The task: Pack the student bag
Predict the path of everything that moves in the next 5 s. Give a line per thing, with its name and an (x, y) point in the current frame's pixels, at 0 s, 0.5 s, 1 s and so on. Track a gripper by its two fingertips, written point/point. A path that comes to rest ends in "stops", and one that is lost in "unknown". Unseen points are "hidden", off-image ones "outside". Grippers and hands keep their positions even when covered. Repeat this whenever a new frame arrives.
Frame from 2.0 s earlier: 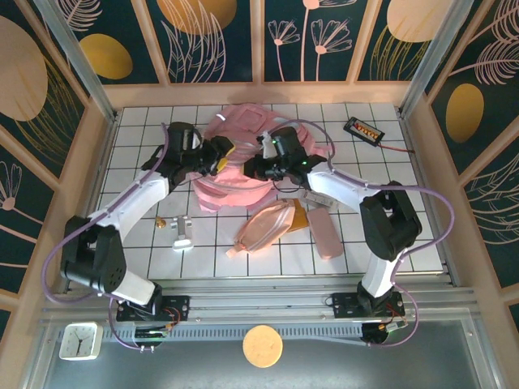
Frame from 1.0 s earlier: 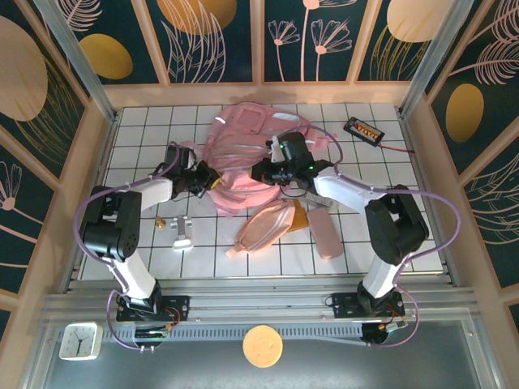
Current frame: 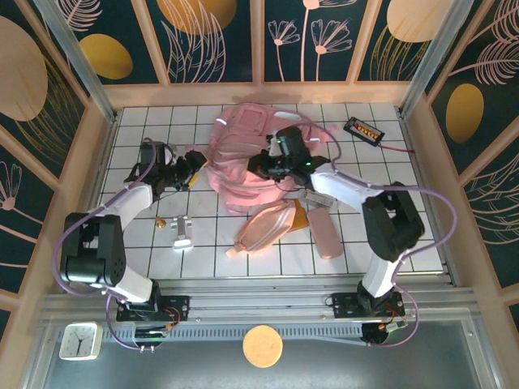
pink backpack: (259, 155) (269, 155) (272, 156) (278, 165) (281, 165) (279, 165) (276, 163) (275, 162) (272, 160) (268, 158) (264, 156)
peach fabric pencil pouch: (264, 228) (270, 233) (270, 233) (265, 246) stops
orange wallet: (293, 216) (293, 216) (293, 216) (291, 229) (295, 231) stops
robot's left gripper: (197, 175)/(206, 161) (216, 168)/(222, 157) (231, 164)/(231, 164) (234, 160)/(234, 160) (233, 164)/(235, 160) (225, 157)/(235, 150) (223, 164)/(235, 159) (221, 166)/(233, 161) (218, 168)/(230, 164) (215, 172)/(227, 169) (224, 164)/(238, 165)
robot's right gripper: (246, 168)/(247, 168) (271, 170)/(271, 170) (272, 172)/(273, 172) (249, 190)/(249, 190) (262, 179)/(274, 186) (304, 184)/(317, 193) (307, 178)/(319, 184) (303, 166)/(316, 171) (294, 175)/(306, 181) (292, 165)/(293, 165) (282, 143)/(283, 143)

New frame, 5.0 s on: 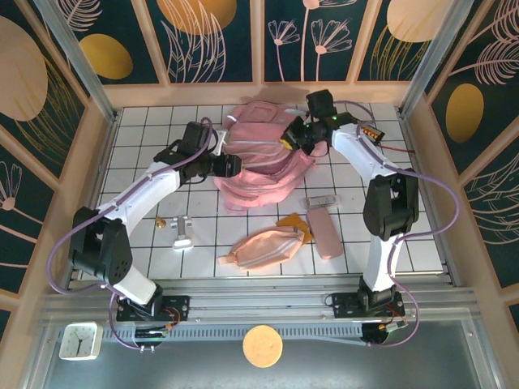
robot's left gripper: (224, 164)/(238, 165) (228, 170)/(240, 172) (237, 168)/(246, 170) (233, 167)/(241, 170) (234, 162)/(234, 162) (214, 160)/(215, 160) (221, 157)/(234, 162) (224, 163)/(232, 174) (233, 170)/(239, 180) (233, 167)/(240, 178) (236, 165)/(241, 174)

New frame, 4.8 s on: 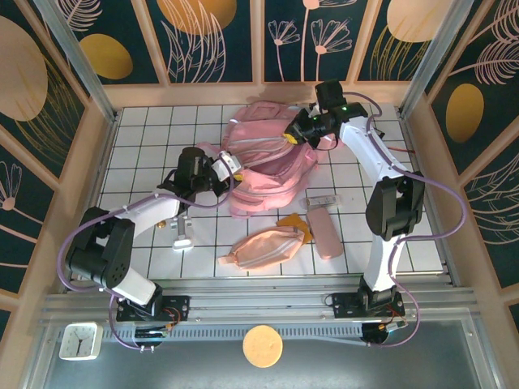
robot's left gripper: (235, 165)/(241, 176) (237, 166)/(240, 172) (239, 168)/(242, 173) (237, 172)/(237, 173) (224, 168)/(229, 175) (238, 168)/(245, 178) (241, 169)/(247, 176) (246, 172)/(246, 173) (221, 167)/(222, 168) (217, 151)/(217, 151) (186, 140)/(201, 149)
robot's right gripper: (285, 136)/(285, 137) (284, 136)/(285, 137) (284, 136)/(285, 136) (285, 138)/(285, 138) (288, 138)/(289, 139) (288, 138)/(288, 138) (288, 138)/(288, 138) (287, 138)/(287, 138) (294, 141)/(294, 141) (297, 142)/(297, 142) (293, 128)/(293, 128)

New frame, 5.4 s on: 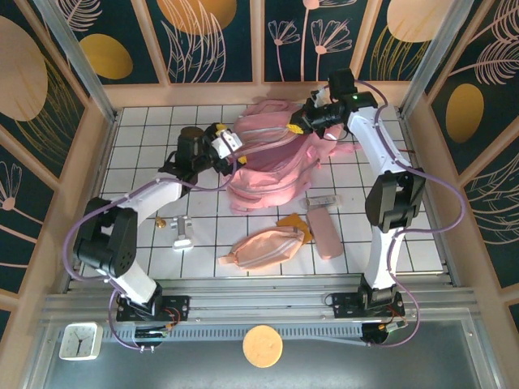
pink backpack: (272, 156) (265, 157) (264, 156) (265, 151) (261, 145) (257, 148) (256, 149) (256, 149) (257, 150) (259, 153) (262, 150)
peach fabric pencil pouch: (266, 248) (266, 248) (266, 248) (266, 248) (266, 248) (264, 249) (262, 249) (261, 234) (276, 175) (285, 154) (264, 140)
robot's left gripper: (226, 130)/(242, 155) (246, 125)/(247, 126) (240, 116)/(242, 118) (240, 115)/(243, 116) (225, 114)/(228, 115) (227, 120)/(229, 120) (227, 124)/(230, 125) (227, 124)/(230, 125) (227, 124)/(229, 124) (240, 130)/(243, 130) (243, 125)/(245, 125)
robot's right gripper: (287, 127)/(287, 127) (283, 122)/(290, 130) (286, 157)/(300, 169) (301, 172)/(301, 172) (289, 154)/(302, 158) (290, 204)/(308, 210) (283, 238)/(301, 245) (288, 231)/(288, 231) (320, 159)/(321, 160) (315, 147)/(315, 147) (270, 121)/(276, 130)

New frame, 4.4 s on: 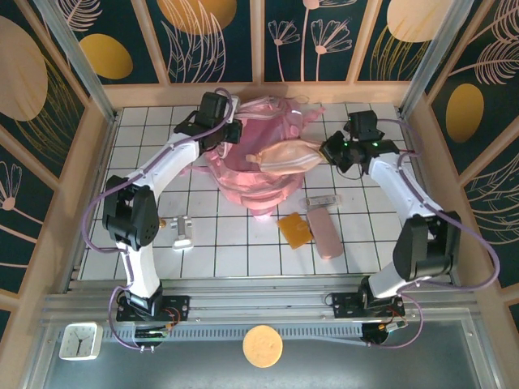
peach fabric pencil pouch: (289, 157) (268, 143) (257, 135) (258, 135) (258, 135) (258, 135) (259, 135) (259, 135) (258, 137) (255, 143) (253, 142)
pink glasses case: (324, 233) (324, 233) (324, 233) (324, 233) (324, 233) (328, 233) (330, 233) (321, 218) (292, 173) (265, 138) (259, 132)
robot's right gripper: (321, 153)/(321, 153) (276, 129)/(277, 131) (268, 116)/(286, 131) (311, 166)/(336, 174) (311, 231)/(340, 232) (316, 230)/(340, 232) (316, 229)/(340, 232) (317, 221)/(336, 224) (287, 154)/(298, 166) (260, 122)/(267, 137) (253, 131)/(267, 150)

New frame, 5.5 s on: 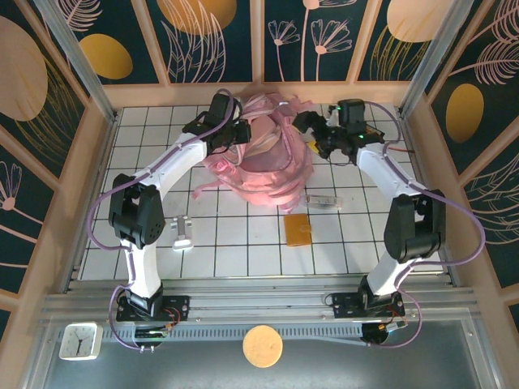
robot's left gripper: (245, 132)/(247, 132) (248, 133)/(251, 133) (250, 134)/(258, 133) (220, 133)/(246, 130) (211, 163)/(224, 149) (220, 155)/(228, 145) (227, 151)/(227, 151) (224, 145)/(224, 144) stops
robot's right gripper: (293, 126)/(308, 144) (289, 136)/(294, 144) (274, 127)/(282, 137) (293, 129)/(309, 145) (277, 149)/(290, 157) (287, 152)/(292, 156) (292, 147)/(296, 149) (295, 127)/(319, 140) (249, 164)/(272, 173) (260, 177)/(272, 192) (239, 166)/(248, 175)

